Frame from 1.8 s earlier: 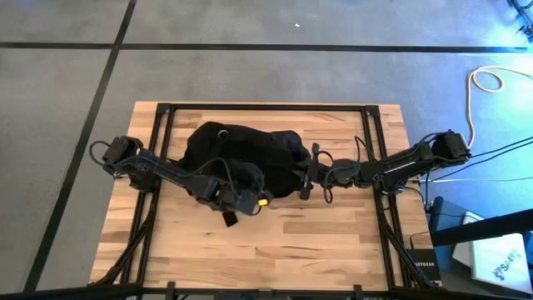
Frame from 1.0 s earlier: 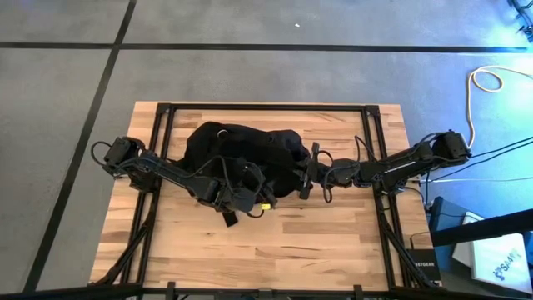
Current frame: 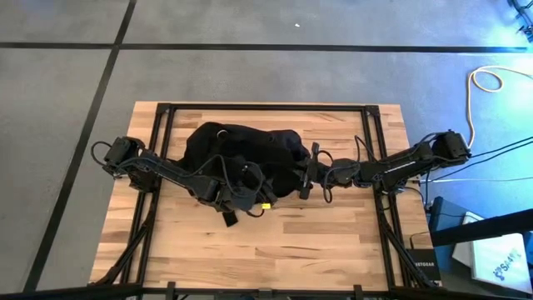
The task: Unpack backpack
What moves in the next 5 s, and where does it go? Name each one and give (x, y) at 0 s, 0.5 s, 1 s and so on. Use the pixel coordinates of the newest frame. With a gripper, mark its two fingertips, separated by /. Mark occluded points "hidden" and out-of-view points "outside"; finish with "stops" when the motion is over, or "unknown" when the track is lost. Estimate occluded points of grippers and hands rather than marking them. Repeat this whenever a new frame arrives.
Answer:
robot's left gripper: (270, 161)/(277, 170) (270, 159)/(277, 168) (273, 161)/(277, 167) (274, 162)/(276, 164) (271, 159)/(272, 159) (266, 158)/(266, 158) (246, 150)/(246, 150) (265, 175)/(267, 176) (257, 162)/(268, 171) (259, 160)/(271, 167) (265, 159)/(276, 167)

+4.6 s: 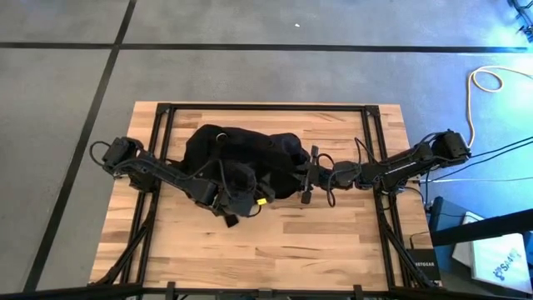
robot's left gripper: (261, 159)/(273, 167) (265, 160)/(275, 168) (271, 166)/(271, 166) (271, 169)/(271, 169) (257, 178)/(259, 179) (249, 167)/(259, 176) (255, 170)/(265, 181) (256, 173)/(266, 185) (255, 172)/(264, 181) (261, 174)/(261, 174) (257, 172)/(257, 172)
robot's right gripper: (283, 171)/(284, 171) (283, 174)/(283, 173) (278, 182)/(280, 167) (270, 171)/(275, 156) (272, 166)/(272, 166) (273, 177)/(273, 177) stops

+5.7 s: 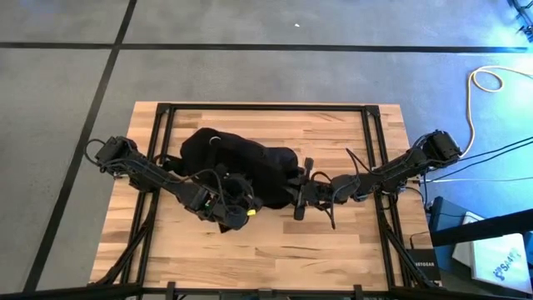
robot's left gripper: (255, 169)/(255, 169) (257, 173)/(260, 176) (251, 168)/(258, 175) (254, 176)/(260, 183) (260, 186)/(262, 190) (260, 187)/(260, 188) (259, 185)/(259, 192) (259, 183)/(259, 187) (257, 188)/(257, 189) (251, 187)/(251, 189) (259, 179)/(259, 179)

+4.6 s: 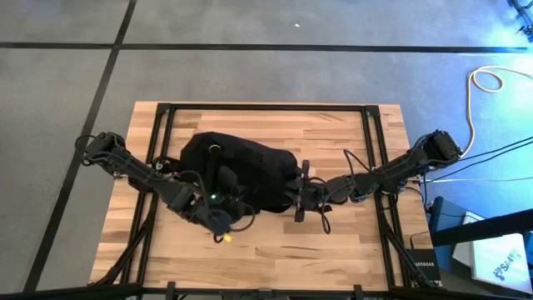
robot's left gripper: (250, 184)/(250, 185) (263, 178)/(263, 178) (250, 162)/(250, 162) (252, 175)/(252, 175) (259, 189)/(263, 199) (252, 180)/(261, 192) (256, 180)/(265, 191) (256, 181)/(262, 189) (257, 182)/(262, 188) (263, 184)/(263, 184) (262, 185)/(262, 185)
robot's right gripper: (275, 186)/(275, 186) (272, 191)/(272, 191) (276, 199)/(276, 199) (275, 190)/(275, 190) (276, 189)/(276, 189) (276, 189)/(276, 189) (275, 189)/(275, 189) (275, 189)/(275, 189) (275, 189)/(275, 189) (275, 189)/(275, 189) (275, 194)/(275, 190)

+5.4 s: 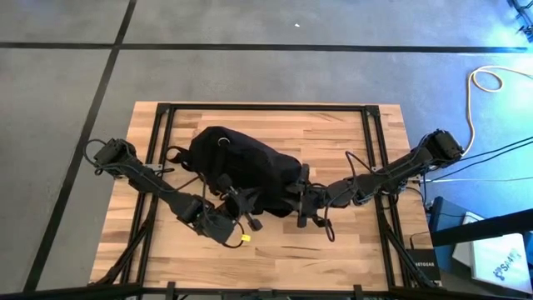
black backpack: (242, 172) (246, 172) (247, 163) (249, 160) (248, 155) (265, 167) (263, 166) (266, 163) stops
robot's left gripper: (262, 184)/(262, 184) (262, 188)/(262, 188) (262, 187)/(262, 187) (252, 193)/(252, 193) (247, 171)/(247, 171) (239, 154)/(239, 154) (253, 193)/(253, 193) (269, 204)/(269, 204) (252, 184)/(252, 184) (271, 192)/(271, 192) (279, 189)/(279, 189)
robot's right gripper: (275, 196)/(275, 192) (277, 205)/(276, 191) (287, 186)/(291, 170) (292, 188)/(295, 171) (291, 183)/(293, 166) (289, 232)/(282, 215) (287, 182)/(288, 165) (298, 185)/(299, 169) (290, 210)/(288, 197) (289, 182)/(288, 173) (286, 185)/(285, 177)

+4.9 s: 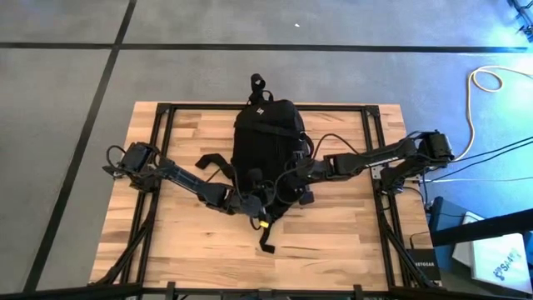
robot's left gripper: (279, 188)/(279, 188) (283, 188)/(283, 188) (285, 198)/(285, 198) (286, 204)/(286, 204) (283, 199)/(283, 199) (284, 201)/(284, 201) (275, 189)/(278, 202) (271, 180)/(278, 197) (274, 186)/(281, 203) (279, 191)/(284, 210) (271, 193)/(278, 213)
robot's right gripper: (286, 186)/(285, 177) (286, 181)/(286, 180) (286, 190)/(286, 190) (285, 192)/(285, 192) (286, 193)/(286, 193) (286, 191)/(286, 191) (286, 193)/(286, 193) (286, 193)/(286, 193) (285, 180)/(285, 180) (283, 174)/(283, 174) (282, 184)/(282, 184)

